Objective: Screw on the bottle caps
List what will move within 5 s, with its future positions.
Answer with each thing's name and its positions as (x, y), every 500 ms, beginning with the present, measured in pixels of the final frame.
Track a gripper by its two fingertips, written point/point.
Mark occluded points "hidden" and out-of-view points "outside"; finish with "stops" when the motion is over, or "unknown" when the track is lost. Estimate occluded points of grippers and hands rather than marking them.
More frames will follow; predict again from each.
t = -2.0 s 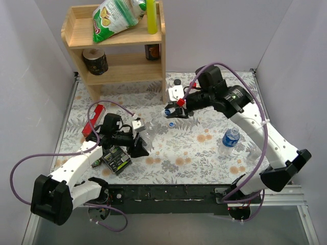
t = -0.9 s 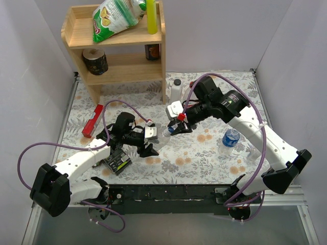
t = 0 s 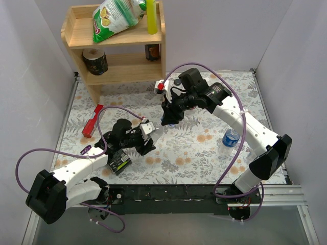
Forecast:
clear unlabelled bottle: (154, 136) (153, 135) (153, 136) (153, 137) (154, 139) (156, 144) stops
blue and white bottle cap: (163, 120) (161, 119) (161, 121) (161, 123) (162, 128) (165, 133) (167, 138) (167, 139) (167, 139) (167, 139) (165, 136)
robot's left gripper: (152, 138)/(156, 147) (152, 140)/(157, 148) (151, 140)/(156, 148) (153, 139)/(157, 148) (154, 139)/(159, 148) (156, 146)/(158, 156) (156, 151)/(157, 161) (156, 151)/(157, 161) (156, 151)/(156, 161) (156, 151)/(157, 161) (155, 148)/(156, 158)
robot's right gripper: (161, 124)/(162, 119) (158, 121)/(160, 117) (159, 123)/(161, 119) (158, 126)/(160, 120) (158, 131)/(162, 118) (176, 140)/(175, 122) (175, 142)/(167, 127) (173, 145)/(165, 135) (170, 145)/(164, 138) (169, 145)/(164, 139) (166, 144)/(162, 138)

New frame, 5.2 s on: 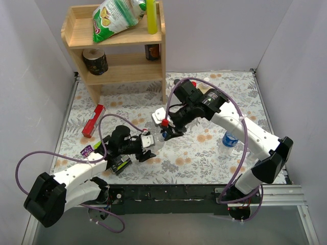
clear unlabelled bottle: (155, 144) (149, 134) (155, 138) (159, 148) (159, 148) (159, 147) (157, 139) (157, 140) (160, 147) (159, 148) (158, 145)
blue and white bottle cap: (165, 135) (156, 121) (163, 124) (172, 139) (172, 140) (171, 138) (167, 126) (169, 128) (172, 136) (172, 138) (170, 133)
robot's left gripper: (154, 144)/(156, 155) (147, 136)/(153, 144) (152, 142)/(156, 150) (155, 151)/(156, 161) (157, 152)/(156, 162) (157, 152)/(157, 161) (154, 142)/(157, 151) (151, 143)/(154, 152) (153, 153)/(153, 162) stops
robot's right gripper: (163, 140)/(160, 134) (153, 123)/(154, 119) (155, 117)/(158, 101) (177, 141)/(169, 127) (178, 145)/(170, 134) (173, 144)/(168, 137) (165, 129)/(165, 125) (169, 121)/(169, 109) (180, 148)/(173, 136) (176, 143)/(169, 133) (172, 141)/(168, 135)

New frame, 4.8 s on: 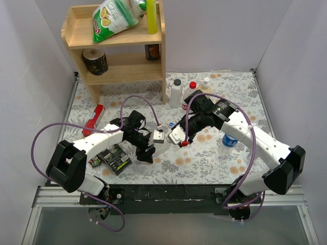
clear unlabelled bottle: (159, 148) (157, 140) (156, 134) (156, 132) (157, 131) (158, 123) (157, 116) (157, 127) (157, 127) (156, 119) (151, 110)
blue and white bottle cap: (172, 137) (168, 128) (165, 121) (165, 118) (166, 117) (165, 108) (163, 99) (164, 112) (165, 111) (162, 102) (157, 94)
robot's left gripper: (154, 153)/(153, 162) (148, 143)/(151, 152) (150, 141)/(153, 150) (156, 137)/(157, 147) (157, 137)/(158, 147) (155, 131)/(158, 140) (152, 125)/(158, 133) (155, 137)/(156, 146) (156, 136)/(157, 145) (154, 129)/(157, 138) (143, 118)/(150, 124)
robot's right gripper: (173, 141)/(169, 136) (165, 128)/(165, 125) (172, 122)/(169, 108) (167, 126)/(163, 113) (166, 121)/(162, 112) (162, 112)/(162, 107) (166, 101)/(171, 90) (169, 118)/(165, 104) (166, 118)/(163, 108) (161, 104)/(161, 103) (166, 114)/(170, 101)

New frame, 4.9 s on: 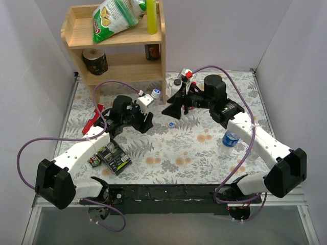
clear unlabelled bottle: (151, 109) (152, 122) (154, 127) (156, 116) (153, 119) (154, 127) (154, 126) (155, 119) (154, 114) (153, 112) (153, 112)
blue and white bottle cap: (156, 92) (158, 106) (162, 111) (162, 99) (160, 104) (161, 112) (161, 110) (160, 103) (157, 97) (153, 96) (152, 96)
black and green box: (113, 157) (113, 157) (113, 157) (113, 157) (113, 157) (113, 157) (113, 157) (113, 157) (113, 157) (110, 159) (106, 161)
brown and purple candy packet: (91, 156) (91, 156) (91, 156) (91, 156) (91, 156) (91, 156) (91, 156) (91, 156) (91, 156) (87, 160) (83, 163)
robot's left gripper: (145, 118)/(152, 125) (149, 131)/(151, 140) (153, 137)/(154, 146) (153, 127)/(157, 135) (146, 123)/(151, 132) (152, 136)/(154, 145) (154, 137)/(155, 146) (151, 124)/(157, 132) (139, 126)/(151, 139) (110, 147)/(125, 157) (110, 147)/(125, 157)
robot's right gripper: (162, 111)/(167, 101) (167, 114)/(166, 101) (160, 116)/(157, 106) (158, 100)/(159, 98) (169, 104)/(173, 95) (162, 120)/(159, 108) (159, 116)/(158, 111) (157, 102)/(159, 98) (156, 101)/(158, 97) (149, 100)/(151, 96) (149, 100)/(151, 97)

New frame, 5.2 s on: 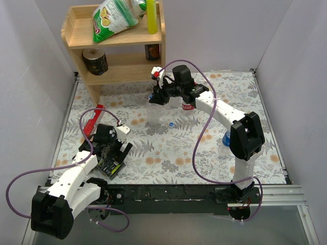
blue-labelled bottle: (229, 142) (229, 142) (229, 142) (229, 142) (228, 141) (222, 133) (216, 125) (211, 118) (209, 118) (206, 117) (177, 121)
robot's left gripper: (110, 147)/(125, 157) (110, 147)/(125, 157) (111, 147)/(125, 157) (122, 133)/(135, 145) (135, 130)/(144, 143) (142, 125)/(150, 139) (178, 120)/(182, 136) (200, 122)/(205, 139) (206, 122)/(209, 136) (206, 122)/(208, 131) (175, 123)/(178, 133)
robot's right gripper: (150, 100)/(151, 96) (149, 101)/(152, 96) (148, 105)/(153, 92) (197, 102)/(208, 89) (229, 125)/(244, 117) (225, 131)/(231, 127) (215, 116)/(219, 111) (213, 108)/(216, 103) (211, 107)/(214, 102) (207, 106)/(210, 102) (209, 90)/(215, 75)

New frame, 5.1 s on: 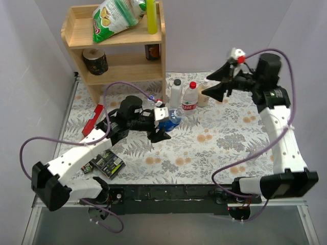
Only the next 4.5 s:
blue-labelled bottle: (169, 121) (138, 129) (119, 120) (119, 119) (127, 127) (143, 135) (154, 137) (154, 136) (153, 135) (152, 133)
blue and white bottle cap: hidden (171, 125) (171, 125) hidden (176, 123) (173, 119) (168, 120) (164, 124) (162, 125) (159, 121)
robot's left gripper: (169, 125)/(171, 136) (136, 132)/(141, 142) (120, 128)/(128, 135) (120, 128)/(128, 134) (127, 132)/(133, 140) (150, 147)/(152, 156) (159, 138)/(160, 148) (158, 137)/(160, 147) (157, 135)/(159, 146) (155, 132)/(159, 142)
robot's right gripper: (201, 91)/(206, 78) (181, 126)/(179, 117) (173, 128)/(171, 121) (171, 129)/(170, 124) (174, 131)/(173, 127) (172, 116)/(171, 109) (165, 128)/(163, 122) (163, 129)/(160, 123) (161, 130)/(158, 124) (158, 123)/(157, 118)

